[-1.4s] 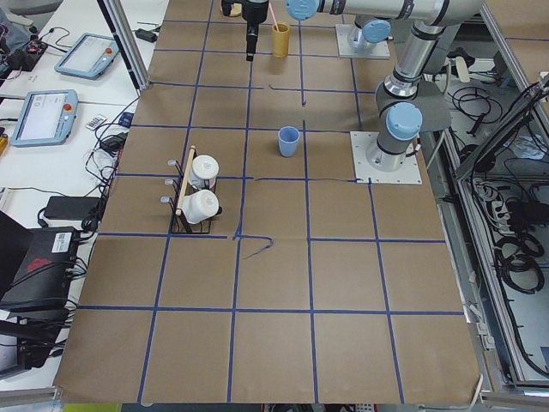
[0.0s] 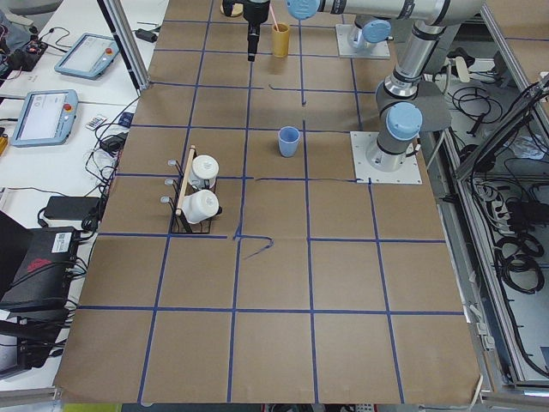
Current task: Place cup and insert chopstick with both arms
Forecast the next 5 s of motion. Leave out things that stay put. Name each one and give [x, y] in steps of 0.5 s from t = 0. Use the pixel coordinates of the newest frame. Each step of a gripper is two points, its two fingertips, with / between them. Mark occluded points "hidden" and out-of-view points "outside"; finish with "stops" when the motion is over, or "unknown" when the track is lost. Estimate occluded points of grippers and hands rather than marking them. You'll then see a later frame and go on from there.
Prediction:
light blue cup: [289, 142] [289, 142] [289, 142] [289, 142] [289, 142] [289, 142] [289, 142] [289, 141] [288, 134] [286, 112] [283, 84]
robot's left gripper: [252, 62]/[252, 45] [252, 63]/[253, 45] [253, 66]/[253, 49] [257, 91]/[260, 74] [278, 135]/[277, 116] [291, 148]/[290, 129] [293, 155]/[292, 138] [293, 153]/[293, 143] [292, 143]/[292, 142] [290, 112]/[290, 111] [288, 81]/[288, 80]
robot's right gripper: outside outside outside outside outside outside [266, 11]/[278, 1] [261, 10]/[272, 1] [262, 10]/[269, 5] [262, 12]/[269, 7] [264, 10]/[265, 9]

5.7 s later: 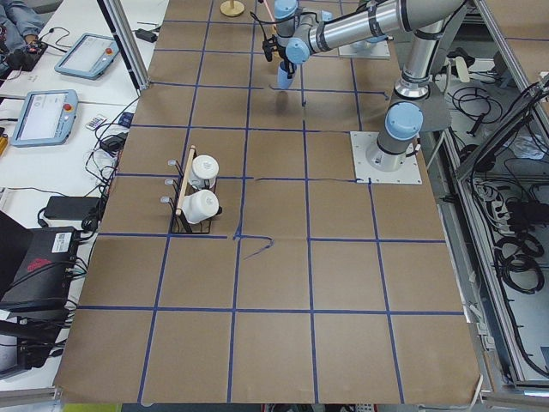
pink chopstick: [272, 16] hidden hidden hidden [267, 16] [269, 31] [272, 45] [277, 53] [283, 60] [289, 68] [293, 71]
robot's left gripper: [289, 80]/[289, 79] [288, 80]/[288, 77] [267, 62]/[265, 45] [252, 63]/[254, 46] [255, 61]/[257, 45] stops
robot's right gripper: [259, 0]/outside outside outside outside outside [254, 7]/[255, 6] [258, 20]/[259, 20] [260, 24]/[261, 23] [262, 27]/[263, 26] [257, 28]/[267, 19] [250, 20]/[261, 8]

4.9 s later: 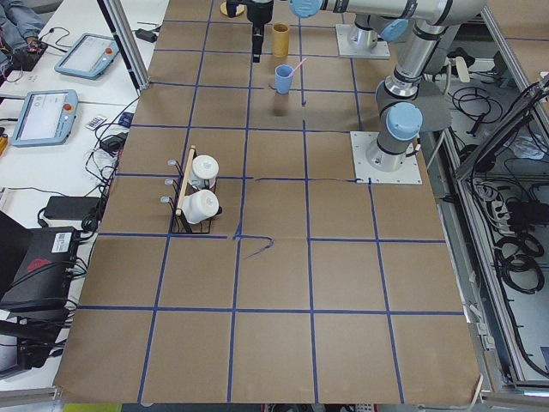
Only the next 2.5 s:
robot's right gripper: [253, 23]/[264, 11] [247, 11]/outside outside outside outside outside

